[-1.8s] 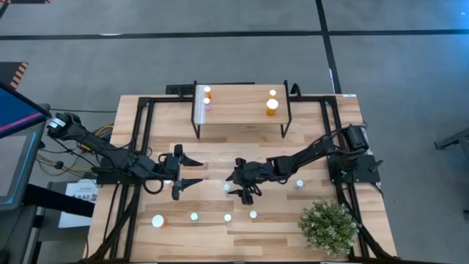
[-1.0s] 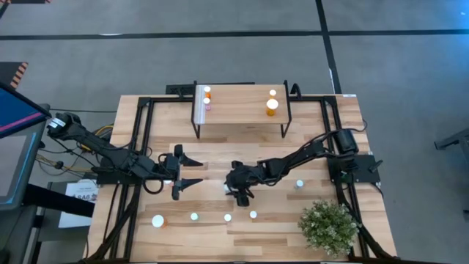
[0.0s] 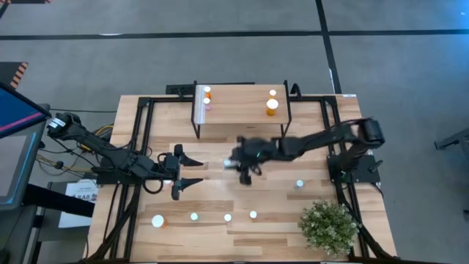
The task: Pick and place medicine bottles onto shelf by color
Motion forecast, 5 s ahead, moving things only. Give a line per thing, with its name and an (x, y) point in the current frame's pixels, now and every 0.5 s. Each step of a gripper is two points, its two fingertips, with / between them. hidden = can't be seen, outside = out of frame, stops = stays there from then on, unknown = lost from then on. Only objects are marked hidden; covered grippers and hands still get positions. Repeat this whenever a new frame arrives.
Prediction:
teal medicine bottle: (228, 164) (230, 137) (230, 112) (223, 102) (221, 93) (223, 94) stops
robot's right gripper: (225, 167)/(225, 161) (230, 132)/(231, 127) (226, 115)/(227, 110) (217, 106)/(219, 101) (218, 95)/(221, 91) (221, 95)/(223, 91) (223, 97)/(225, 92) (222, 99)/(226, 91) (224, 104)/(228, 95) (228, 98)/(232, 89) (238, 109)/(240, 97)

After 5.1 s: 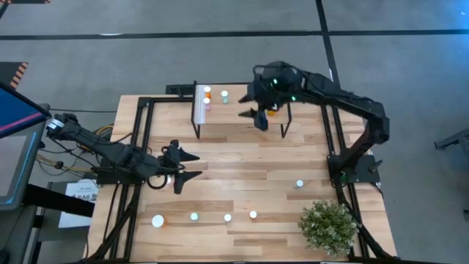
robot's left gripper: (200, 159)/(202, 172) (190, 161)/(194, 172) (173, 161)/(179, 171) (166, 166)/(173, 175) (164, 175)/(171, 184) (165, 176)/(171, 185) (166, 176)/(171, 182) (166, 177)/(171, 183) (166, 178)/(170, 183) (167, 179)/(170, 182) (169, 175)/(171, 178)
robot's right gripper: (239, 117)/(240, 104) (249, 150)/(248, 137) (252, 168)/(250, 154) (251, 170)/(250, 156) (252, 173)/(250, 159) (249, 173)/(248, 159) stops

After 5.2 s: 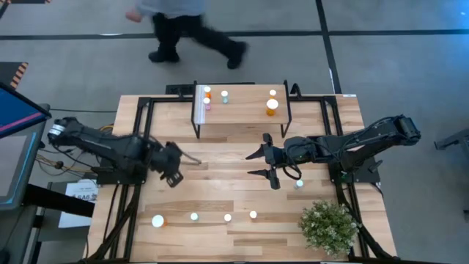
robot's left gripper: (175, 167)/(178, 170) (181, 142)/(183, 146) (189, 124)/(192, 128) (201, 111)/(204, 115) (203, 105)/(206, 110) (202, 108)/(205, 112) (202, 110)/(204, 114) (202, 109)/(205, 114) (203, 108)/(206, 114) (202, 106)/(205, 112) (198, 101)/(202, 107)

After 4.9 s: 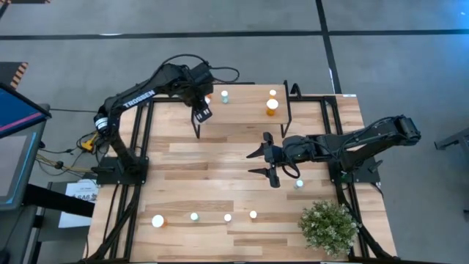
robot's left gripper: (199, 103)/(203, 110) (198, 102)/(201, 110) (197, 145)/(198, 154) (199, 167)/(198, 175) stops
robot's right gripper: (248, 171)/(247, 158) (249, 171)/(247, 158) (248, 172)/(247, 159) (252, 184)/(249, 170) (257, 201)/(254, 188) (289, 188)/(290, 176) (299, 184)/(301, 172) (300, 187)/(302, 176) (299, 187)/(302, 177) stops

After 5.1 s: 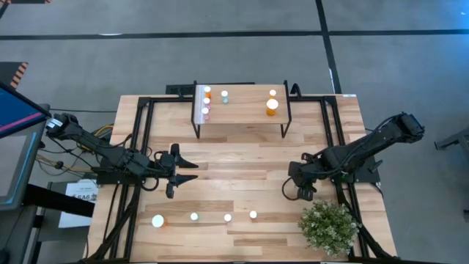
gray medicine bottle: hidden (284, 175) (271, 161) (257, 134) (252, 114) hidden hidden hidden hidden hidden hidden
robot's right gripper: (297, 185)/(298, 179) (285, 179)/(285, 173) (273, 166)/(274, 159) (257, 138)/(257, 131) (254, 107)/(256, 101) (260, 97)/(263, 92) (263, 92)/(266, 87) (261, 94)/(263, 89) (261, 92)/(264, 86) (262, 93)/(264, 88) (259, 97)/(261, 92)

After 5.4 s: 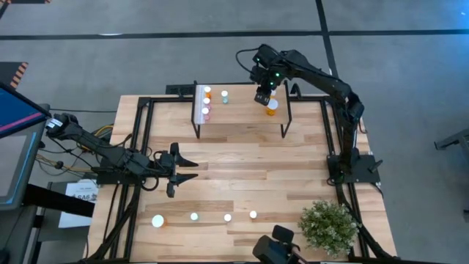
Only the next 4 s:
robot's right gripper: (259, 96)/(261, 91) (259, 97)/(264, 88) (261, 90)/(265, 79) (259, 114)/(260, 100) (262, 148)/(262, 134) (259, 187)/(255, 172) (254, 210)/(249, 196) (258, 205)/(254, 191) (258, 222)/(252, 209)

